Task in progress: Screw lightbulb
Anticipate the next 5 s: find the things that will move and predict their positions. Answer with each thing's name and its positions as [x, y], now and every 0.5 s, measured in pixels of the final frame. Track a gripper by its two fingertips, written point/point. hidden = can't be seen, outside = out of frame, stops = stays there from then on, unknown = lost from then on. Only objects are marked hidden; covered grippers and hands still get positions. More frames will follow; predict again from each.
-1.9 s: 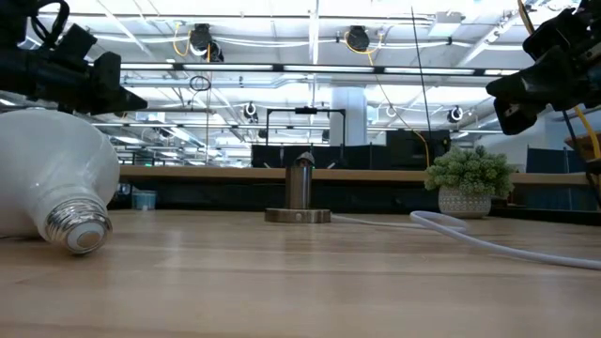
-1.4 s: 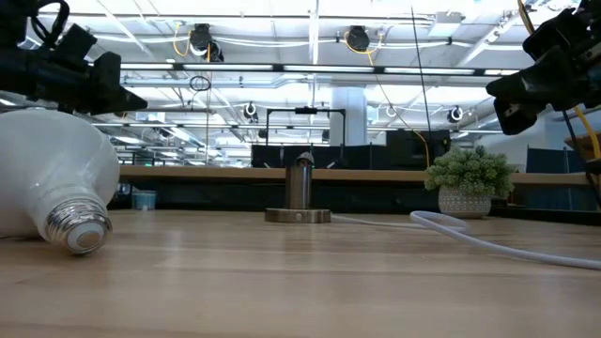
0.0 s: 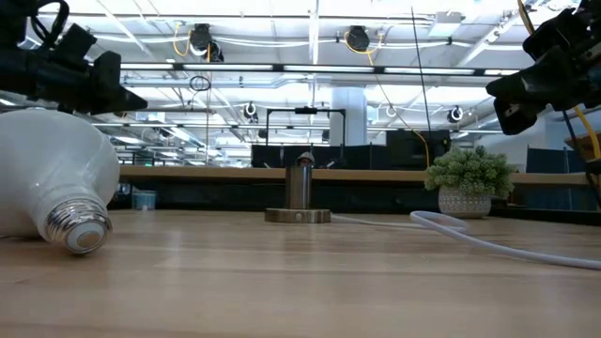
white light bulb: [56, 177] [56, 177] [56, 177] [56, 177] [56, 177] [56, 177] [67, 179] [118, 186] [204, 186] [230, 180] hidden
robot's left gripper: [147, 102]/[147, 102] [156, 97]/[156, 97] [158, 95]/[158, 95] [159, 82]/[159, 82] [182, 66]/[182, 66] outside outside [75, 139]/[75, 139] [129, 127]/[129, 127] [112, 86]/[95, 47] outside

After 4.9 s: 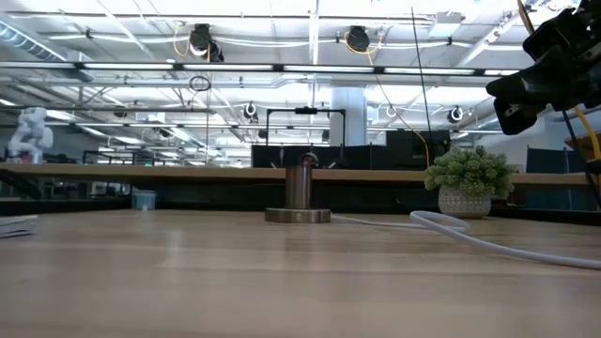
white light bulb: hidden [227, 208] [532, 179] [542, 203] [539, 186] [495, 169] [439, 170] [394, 172] [363, 175] [315, 176] [244, 181]
robot's left gripper: outside [195, 146]/[220, 96] [207, 103]/[224, 42] [247, 109]/[268, 68] [289, 138]/[310, 116] [284, 149]/[303, 131] [208, 130]/[224, 121] [134, 119]/[147, 110] [75, 160]/[80, 140] [96, 177]/[103, 161] [85, 147]/[88, 127]
robot's right gripper: [487, 89]/[487, 89] [488, 89]/[488, 89] [488, 89]/[488, 89] [488, 89]/[488, 89] [486, 80]/[486, 80] [486, 79]/[486, 79] [484, 32]/[484, 32] [481, 70]/[481, 70] [494, 109]/[494, 109] [368, 147]/[368, 147] [314, 189]/[314, 189]

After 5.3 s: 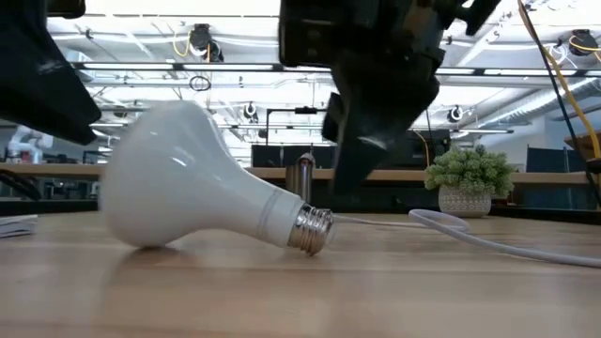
white light bulb: [201, 183] [258, 186] [265, 187] [266, 187] [273, 188] [231, 187] [183, 187] [111, 183] [68, 178] [103, 180] [138, 183]
robot's left gripper: [92, 138]/[96, 118] [79, 137]/[81, 108] [175, 188]/[187, 168] [216, 173]/[234, 154] [204, 158]/[218, 125] [211, 141]/[224, 95] [219, 135]/[238, 73] [258, 145]/[281, 89] [264, 16]/outside outside [40, 192]/[67, 198]
robot's right gripper: [338, 193]/[338, 193] [325, 186]/[325, 186] [339, 208]/[339, 208] [277, 173]/[277, 173] [381, 195]/[381, 195] [336, 181]/[336, 181] [333, 179]/[333, 179] [334, 180]/[334, 180] [335, 180]/[335, 180] [337, 181]/[337, 181] [327, 173]/[327, 173]

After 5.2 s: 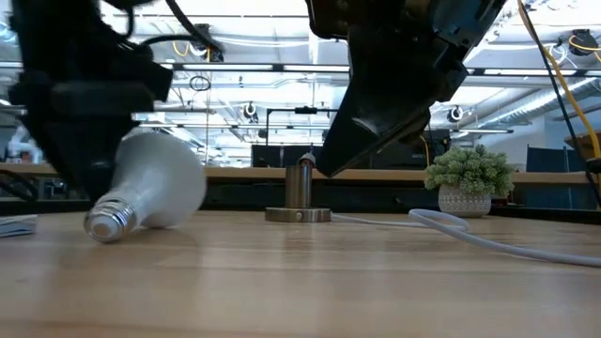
white light bulb: [152, 184] [190, 187] [215, 187] [231, 187] [235, 187] [235, 187] [258, 151] [287, 107] [315, 67] [339, 43] [311, 60]
robot's left gripper: [78, 183]/[100, 197] [120, 131]/[149, 120] [151, 109]/[178, 56] [180, 140]/[216, 104] [198, 202]/[217, 189] [216, 220]/[233, 217] [214, 215]/[226, 212] [248, 110]/[261, 100] [328, 97]/[340, 89] [351, 71]/[354, 56] [320, 83]/[324, 70]
robot's right gripper: [323, 170]/[323, 170] [303, 241]/[303, 241] [275, 228]/[275, 228] [273, 226]/[273, 226] [273, 225]/[273, 225] [272, 225]/[272, 225] [339, 226]/[339, 226] [436, 114]/[436, 114] [381, 92]/[381, 92] [374, 106]/[374, 106] [368, 105]/[368, 105]

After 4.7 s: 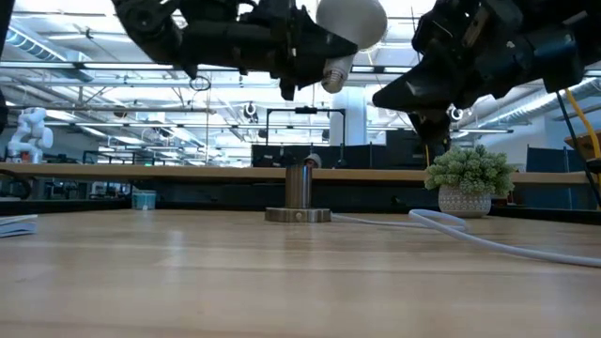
white light bulb: [348, 34] [310, 72] [309, 103] [308, 112] [306, 121] stops
robot's left gripper: [350, 64]/[354, 49] [312, 95]/[316, 84] [316, 125]/[321, 116] [314, 143]/[319, 137] [313, 150]/[318, 146] stops
robot's right gripper: [373, 100]/[373, 100] [355, 121]/[355, 121] [333, 120]/[333, 123] [326, 121]/[326, 123] [326, 119]/[326, 121] [332, 128]/[332, 130] stops

